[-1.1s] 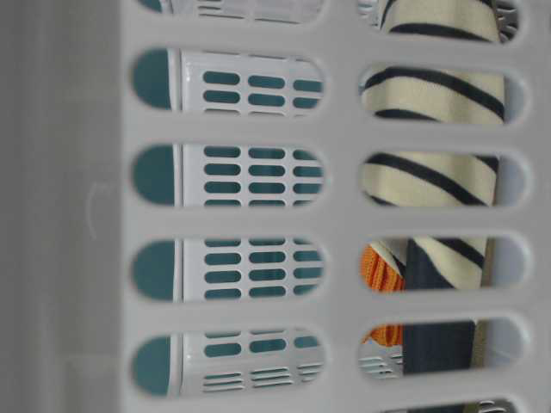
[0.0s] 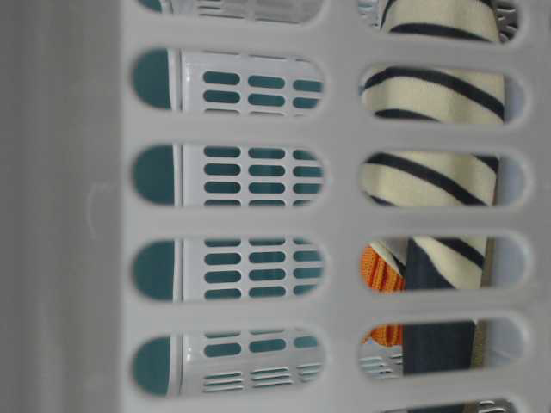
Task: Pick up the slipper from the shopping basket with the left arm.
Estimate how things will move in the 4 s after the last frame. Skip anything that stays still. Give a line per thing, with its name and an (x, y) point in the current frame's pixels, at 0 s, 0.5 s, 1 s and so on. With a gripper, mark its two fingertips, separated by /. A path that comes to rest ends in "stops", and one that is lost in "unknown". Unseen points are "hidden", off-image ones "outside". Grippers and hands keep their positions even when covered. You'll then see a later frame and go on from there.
cream and navy striped slipper: (443, 198) (443, 198) (443, 198) (446, 201) (389, 197) (235, 226) (124, 269) (108, 328) (96, 366)
black robot gripper: outside (219, 194)/(211, 182) (366, 176)/(338, 174) (459, 170)/(434, 167) (381, 162)/(360, 160) (217, 186)/(203, 181) (99, 228)/(91, 221) (75, 291)/(69, 282) (60, 331)/(53, 321)

